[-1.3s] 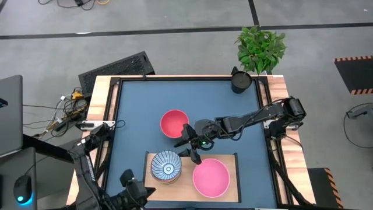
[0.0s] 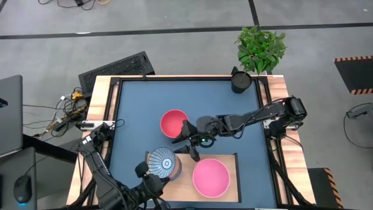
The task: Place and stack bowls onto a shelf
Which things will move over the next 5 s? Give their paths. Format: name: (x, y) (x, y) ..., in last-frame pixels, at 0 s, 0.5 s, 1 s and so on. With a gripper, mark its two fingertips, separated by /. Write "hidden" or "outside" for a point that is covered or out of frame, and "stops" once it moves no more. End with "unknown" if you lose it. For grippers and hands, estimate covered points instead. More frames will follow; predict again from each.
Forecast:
robot's left gripper: (170, 179)/(170, 179) (175, 181)/(175, 181) (177, 178)/(177, 178) (169, 161)/(169, 161) (165, 155)/(165, 155) (165, 155)/(165, 155) (164, 158)/(164, 158) (162, 158)/(162, 158) (160, 166)/(160, 166) (155, 174)/(155, 174) (146, 183)/(146, 183)
robot's right gripper: (174, 153)/(172, 144) (174, 153)/(172, 144) (183, 156)/(181, 146) (186, 169)/(184, 163) (183, 169)/(183, 169) (181, 169)/(181, 169) (179, 171)/(179, 170) (182, 170)/(181, 169) (180, 170)/(180, 169) stops

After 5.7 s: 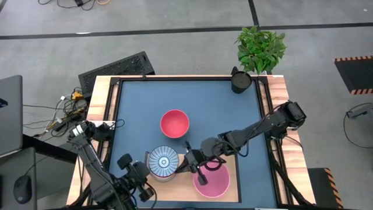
robot's left gripper: (151, 170)/(151, 170) (152, 171)/(152, 171) (149, 174)/(149, 174) (151, 174)/(151, 174) (158, 168)/(158, 168) (155, 172)/(155, 172) (154, 174)/(154, 174) (155, 173)/(155, 173) (157, 171)/(157, 171) stops
robot's right gripper: (175, 171)/(175, 170) (176, 171)/(176, 170) (177, 170)/(177, 170) (178, 170)/(177, 169) (181, 166)/(181, 165) (180, 145)/(180, 144) (180, 145)/(180, 144) (179, 140)/(179, 140) (177, 144)/(177, 144) stops

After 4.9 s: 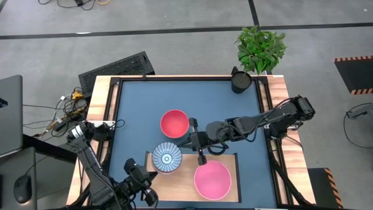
stack of blue-and-white patterned bowls: (167, 158) (170, 156) (171, 156) (173, 154) (174, 153) (174, 153) (173, 154) (173, 157) (172, 159) stops
robot's right gripper: (178, 147)/(178, 146) (179, 148)/(179, 147) (179, 147)/(179, 146) (179, 147)/(179, 146) (179, 147)/(178, 147) (182, 118)/(182, 118) (181, 135)/(181, 135) (180, 148)/(180, 148) (182, 156)/(182, 156) (180, 140)/(179, 140) (176, 135)/(176, 134)

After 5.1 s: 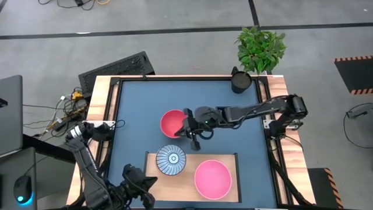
red bowl: (175, 124) (175, 124) (175, 124) (175, 124) (175, 124) (176, 123) (178, 118) (175, 109) (176, 107) (177, 109) (179, 112)
robot's left gripper: (157, 177)/(157, 177) (158, 178)/(158, 178) (158, 178)/(158, 178) (157, 180)/(157, 180) (159, 179)/(159, 179) (153, 183)/(153, 183) (128, 109)/(128, 109) (138, 102)/(140, 106) (161, 112)/(161, 116) (172, 124)/(170, 128) (170, 124)/(170, 124)
robot's right gripper: (175, 136)/(175, 135) (175, 148)/(175, 148) (176, 148)/(176, 147) (188, 133)/(186, 129) (186, 135)/(183, 130) (187, 135)/(184, 131) (187, 132)/(186, 132) (178, 124)/(178, 123) (183, 120)/(183, 120) (189, 130)/(189, 130) (191, 131)/(190, 130)

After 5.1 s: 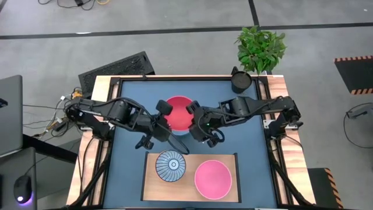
red bowl: (179, 113) (181, 107) (202, 131) (214, 152) (215, 165) (212, 173) (212, 179) stops
robot's left gripper: (170, 124)/(170, 124) (176, 121)/(176, 121) (190, 153)/(190, 153) (205, 170)/(205, 170) (205, 183)/(205, 183) (201, 188)/(201, 188) (203, 185)/(201, 189) (201, 179)/(199, 184) (180, 140)/(180, 144) (180, 135)/(180, 139) (179, 132)/(179, 136)
robot's right gripper: (191, 131)/(190, 130) (202, 122)/(199, 111) (247, 101)/(244, 90) (250, 103)/(248, 93) (251, 105)/(249, 95) (250, 106)/(248, 96) (250, 107)/(248, 97) (236, 121)/(234, 111) (205, 163)/(201, 154) (198, 177)/(193, 168) (199, 175)/(194, 167)

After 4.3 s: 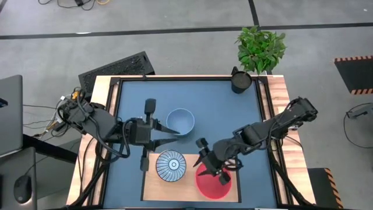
light blue bowl: (180, 122) (180, 122) (180, 122) (180, 122) (180, 122) (180, 122) (180, 122) (180, 122) (180, 121) (178, 116) (178, 110)
robot's left gripper: (180, 134)/(179, 139) (179, 136)/(179, 140) (166, 113)/(167, 116) (160, 110)/(160, 113) (164, 118)/(163, 120) (173, 125)/(172, 127) (177, 130)/(176, 132) (175, 133)/(174, 135) (175, 134)/(175, 135) (176, 129)/(176, 129) (176, 123)/(176, 123)
robot's right gripper: (199, 175)/(195, 167) (197, 179)/(192, 171) (212, 151)/(208, 142) (230, 112)/(230, 102) (234, 105)/(236, 97) (237, 101)/(240, 93) stops

